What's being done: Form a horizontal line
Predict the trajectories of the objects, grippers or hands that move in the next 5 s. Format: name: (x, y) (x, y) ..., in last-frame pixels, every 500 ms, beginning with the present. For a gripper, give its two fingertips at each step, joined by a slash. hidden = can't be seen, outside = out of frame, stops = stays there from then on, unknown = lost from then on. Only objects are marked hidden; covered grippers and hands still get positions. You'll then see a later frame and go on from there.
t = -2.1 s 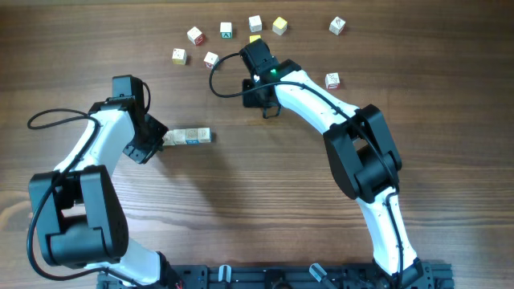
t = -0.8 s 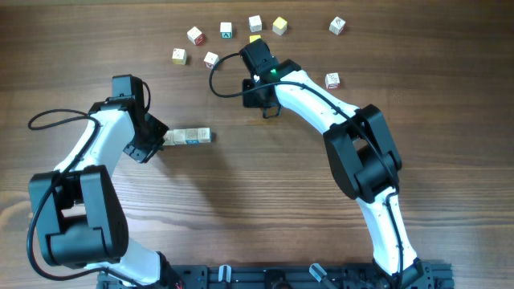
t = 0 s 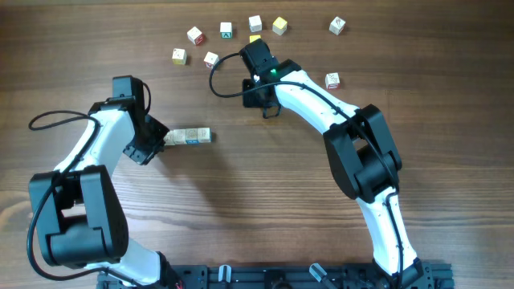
robot's left gripper: (157, 151)/(157, 151) (149, 151)/(149, 151) (112, 130)/(121, 123) (101, 153)/(138, 126) (105, 165)/(142, 137) stops
robot's right gripper: (257, 98)/(257, 98) (260, 100)/(260, 100) (314, 71)/(323, 71) (403, 104)/(465, 111) (437, 132)/(500, 139) (455, 133)/outside (404, 142)/(458, 136) (392, 147)/(446, 138) (413, 146)/(473, 140) (397, 144)/(449, 135) (387, 143)/(435, 136)

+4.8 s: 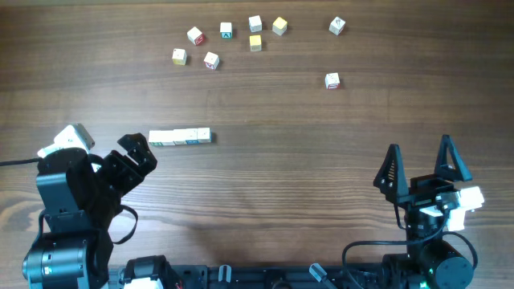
robot's left gripper: (105, 165)/(142, 137) (105, 165)/(142, 137) (105, 165)/(142, 137) (105, 165)/(142, 137) (105, 165)/(142, 137) (110, 164)/(148, 138) (114, 154)/(153, 130) (125, 142)/(163, 129) (123, 156)/(157, 142) (122, 160)/(154, 144) (119, 164)/(150, 146)
robot's right gripper: (395, 144)/(444, 136) (381, 141)/(426, 138) (374, 147)/(417, 147) stops

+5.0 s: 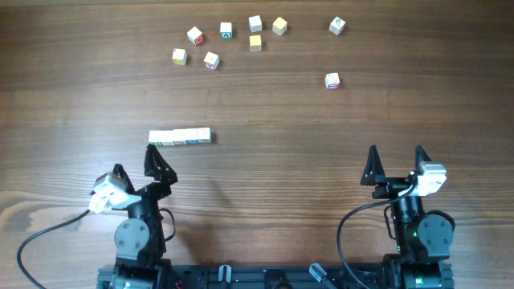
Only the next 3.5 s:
robot's left gripper: (119, 164)/(150, 146) (118, 164)/(151, 146) (118, 164)/(151, 146) (120, 161)/(159, 147) (125, 159)/(165, 148) stops

